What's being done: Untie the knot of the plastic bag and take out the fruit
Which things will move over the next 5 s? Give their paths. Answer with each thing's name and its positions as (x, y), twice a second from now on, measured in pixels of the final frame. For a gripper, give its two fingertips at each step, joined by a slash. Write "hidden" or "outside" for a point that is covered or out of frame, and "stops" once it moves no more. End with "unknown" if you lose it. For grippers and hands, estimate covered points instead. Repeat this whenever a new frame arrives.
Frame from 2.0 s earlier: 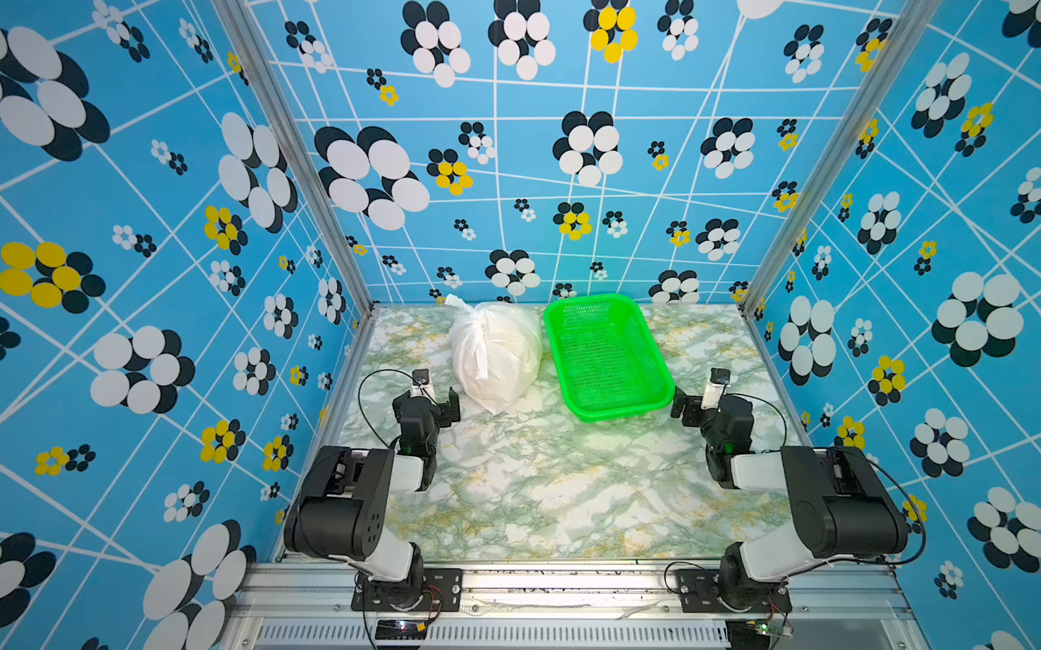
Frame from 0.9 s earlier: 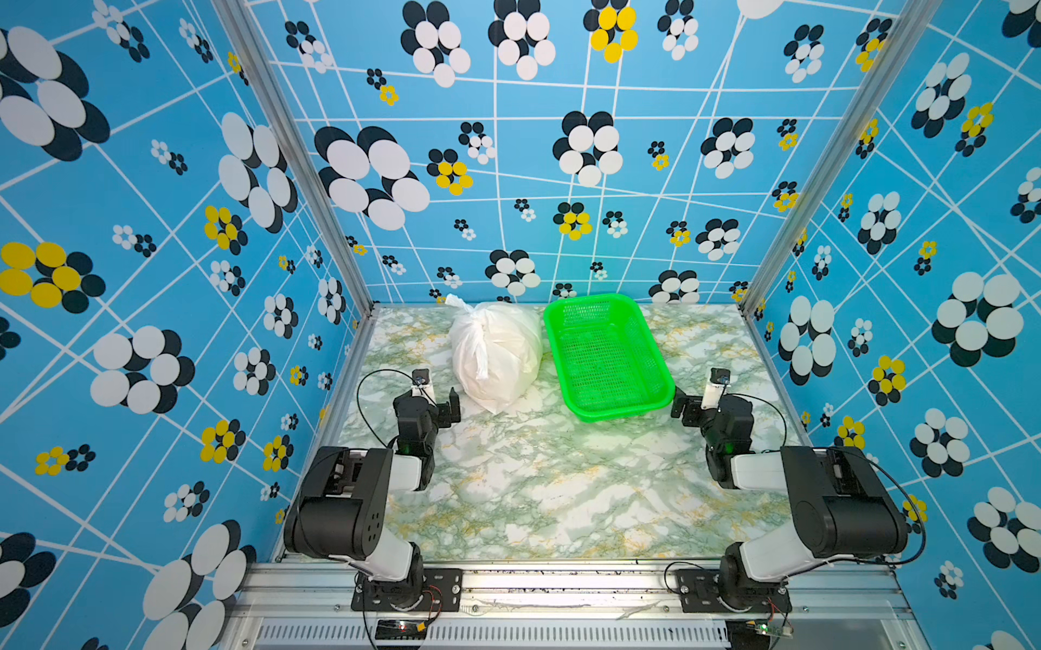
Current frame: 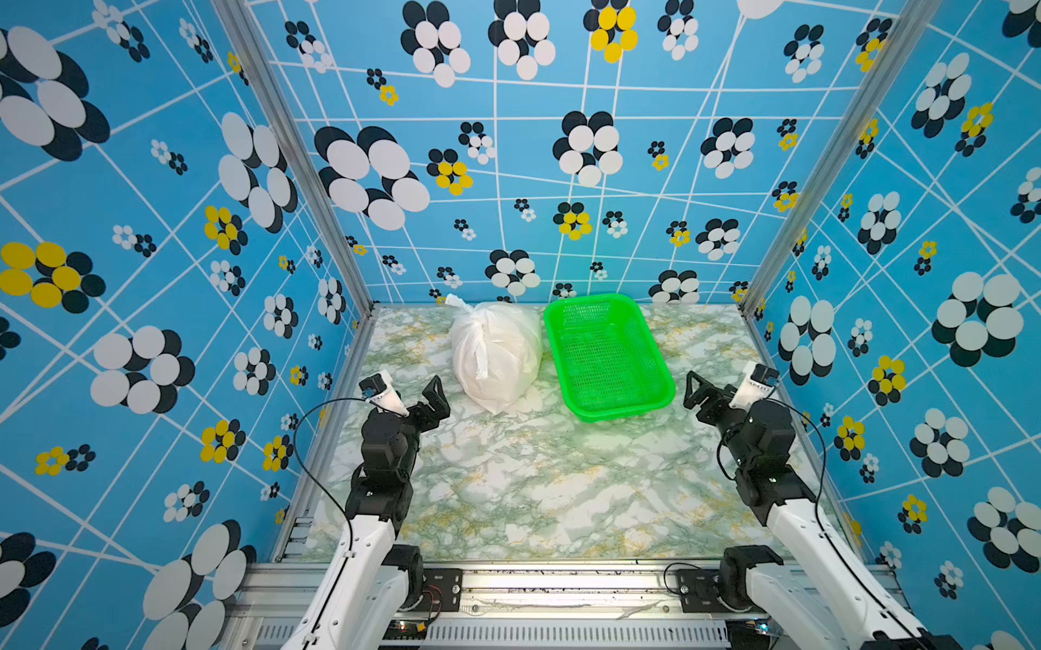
white plastic bag: (494, 353) (494, 353) (494, 353) (494, 353) (494, 353) (494, 353) (498, 365) (513, 407) (520, 424) stops
robot's left gripper: (400, 393)/(438, 379) (448, 399)/(482, 393) (478, 391)/(515, 392) (498, 381)/(499, 381) (473, 390)/(474, 390) (409, 416)/(439, 400) (410, 417)/(441, 400) (416, 413)/(446, 398) (455, 425)/(484, 425) (474, 431)/(505, 432) (481, 426)/(518, 429)
robot's right gripper: (690, 374)/(725, 387) (582, 399)/(614, 383) (572, 399)/(606, 382) (576, 396)/(611, 380) (563, 378)/(598, 365) (495, 379)/(528, 365) (514, 389)/(514, 388) (554, 448)/(560, 443) (541, 435)/(561, 419) (515, 410)/(540, 394) (525, 402)/(525, 402)

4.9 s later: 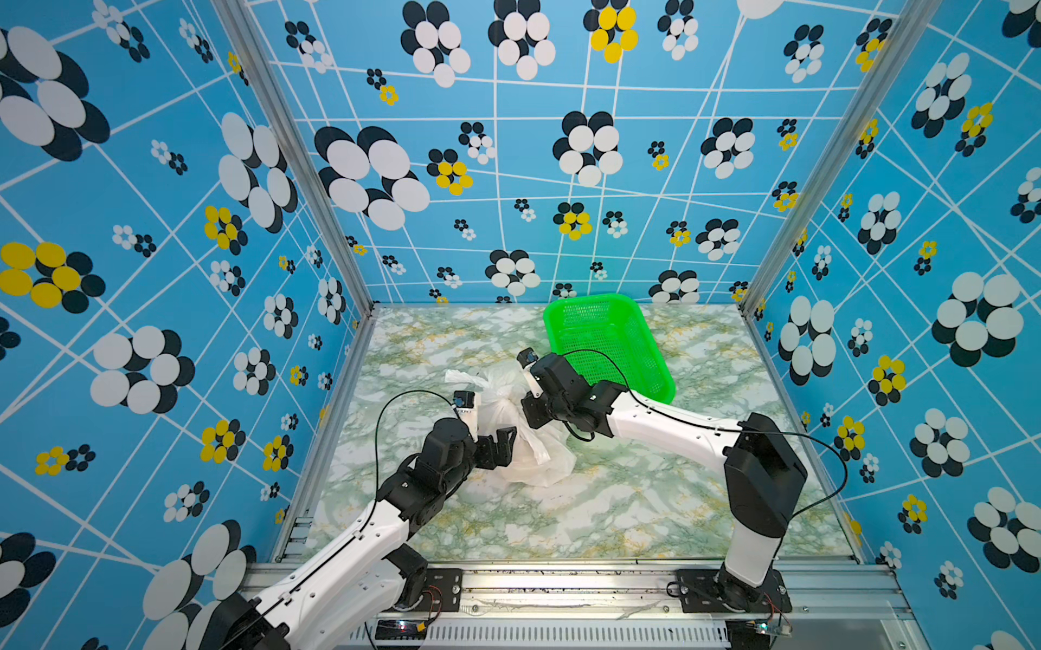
white plastic bag: (522, 426) (525, 427) (524, 427) (525, 434) (519, 434) (512, 438) stops
robot's left gripper: (479, 427)/(515, 430) (496, 424)/(515, 426) (501, 421)/(502, 421) (479, 422)/(480, 422) (455, 417)/(456, 417) (460, 409)/(467, 409) (469, 411)/(503, 417) (464, 409)/(500, 415) (464, 415)/(501, 423) (486, 411)/(502, 415) (485, 407)/(486, 407)
robot's right gripper: (525, 401)/(525, 401) (524, 405)/(524, 405) (525, 403)/(526, 402) (556, 387)/(556, 387) (581, 401)/(582, 401) (562, 417)/(583, 407) (538, 407)/(566, 386) (520, 410)/(545, 385) (527, 406)/(531, 402) (525, 407)/(526, 406) (547, 394)/(547, 393)

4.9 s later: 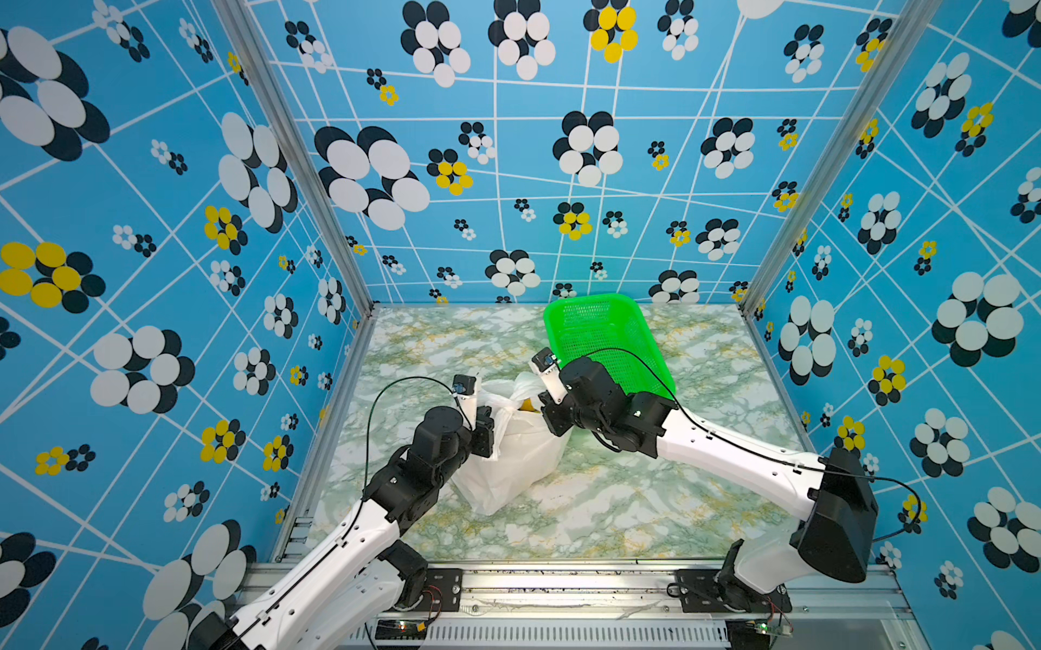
white plastic bag: (511, 444) (518, 449) (519, 452) (517, 452) (519, 450) (519, 449) (517, 444) (509, 425) (485, 358) (497, 372) (495, 380)
long yellow fruit: (529, 411) hidden (530, 416) (529, 415) (529, 411) (529, 410) (530, 411) (527, 398) hidden (511, 367) (515, 373)
robot's left gripper: (489, 408)/(490, 408) (466, 410)/(467, 410) (451, 408)/(481, 413) (461, 406)/(494, 416) (482, 413)/(515, 434) (480, 397)/(520, 419) (490, 382)/(530, 401) (490, 356)/(491, 356) (420, 272)/(422, 272) (443, 388)/(453, 389) (418, 335)/(451, 343)
robot's right gripper: (540, 397)/(540, 397) (586, 385)/(586, 385) (566, 410)/(597, 389) (534, 409)/(560, 376) (526, 382)/(550, 360) (522, 371)/(550, 351) (517, 360)/(548, 342) (534, 322)/(535, 322) (542, 259)/(543, 259) (566, 339)/(567, 339) (575, 368)/(593, 373)

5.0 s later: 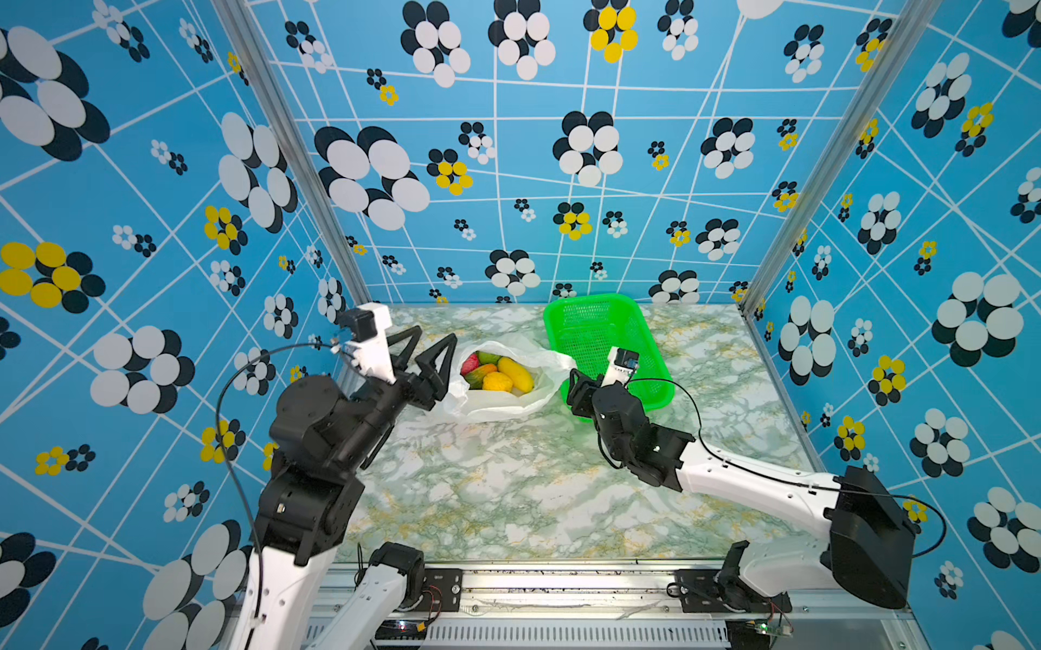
white plastic bag: (494, 380) (494, 380) (496, 380) (504, 385) (501, 385) (490, 393) (486, 401) (489, 401) (492, 402) (494, 408) (493, 417)
round yellow-orange fruit: (498, 383) (498, 383) (498, 383) (499, 383) (496, 383) (499, 394) (504, 395) (506, 398) (505, 403) hidden hidden
red fruit: (470, 366) hidden hidden hidden hidden (465, 379) hidden (486, 392) (484, 392) stops
robot's left gripper: (422, 329)/(456, 337) (473, 343)/(502, 350) (467, 352)/(499, 361) (461, 355)/(494, 366) (479, 355)/(480, 356) (451, 347)/(452, 348) (459, 348)/(461, 348) (468, 348)/(470, 349) (474, 349)/(475, 349) (474, 327)/(475, 327) (454, 365)/(455, 366)
robot's right gripper: (572, 370)/(597, 376) (542, 399)/(580, 400) (517, 392)/(553, 397) (533, 415)/(555, 417) (519, 419)/(546, 418) (529, 423)/(539, 422) (540, 454)/(558, 448) (529, 434)/(538, 431) (478, 427)/(499, 418) (455, 445)/(470, 440) (471, 455)/(490, 445)

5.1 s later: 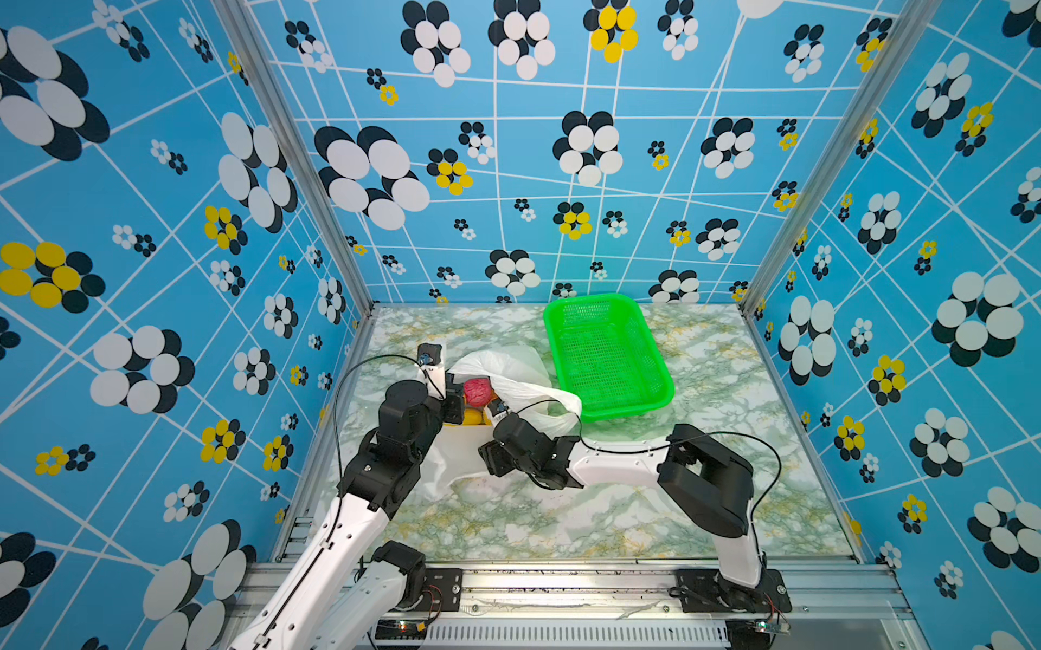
green plastic basket: (607, 356) (607, 356) (607, 356) (607, 356) (607, 356) (607, 356) (607, 356) (607, 356) (612, 363) (619, 372) (622, 376)
round yellow-orange fruit: hidden hidden hidden hidden hidden (499, 426) (558, 415) (637, 383) hidden hidden hidden
red fruit: (477, 392) (475, 403) (477, 409) (470, 414) stops
robot's right gripper: (479, 451)/(501, 440) (484, 419)/(518, 407) (487, 429)/(521, 418) (476, 413)/(510, 403) (487, 422)/(508, 415) (483, 437)/(504, 423) (541, 417)/(563, 400) (630, 382)/(654, 383) (625, 380)/(647, 385) (643, 397)/(667, 402) (636, 395)/(665, 401)

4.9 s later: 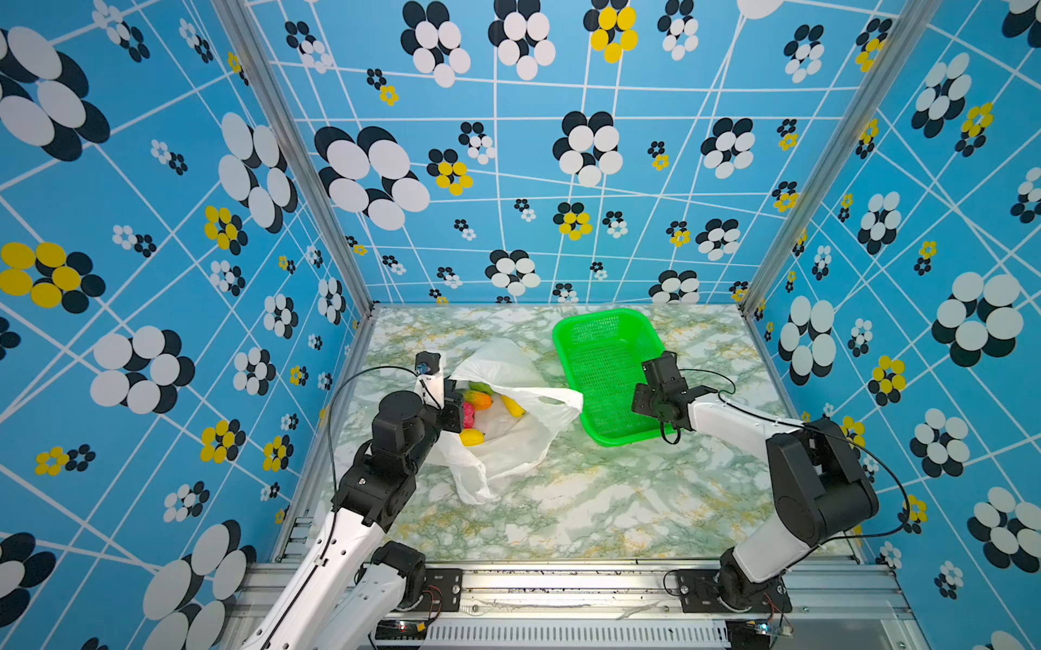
robot's right gripper: (639, 398)/(666, 404) (633, 389)/(670, 396) (623, 373)/(657, 379) (568, 436)/(586, 412) (479, 445)/(496, 431) (453, 433)/(478, 417) (447, 446)/(476, 425) (441, 465)/(466, 443) (451, 452)/(464, 442) (468, 460)/(479, 450) (489, 437)/(502, 430)

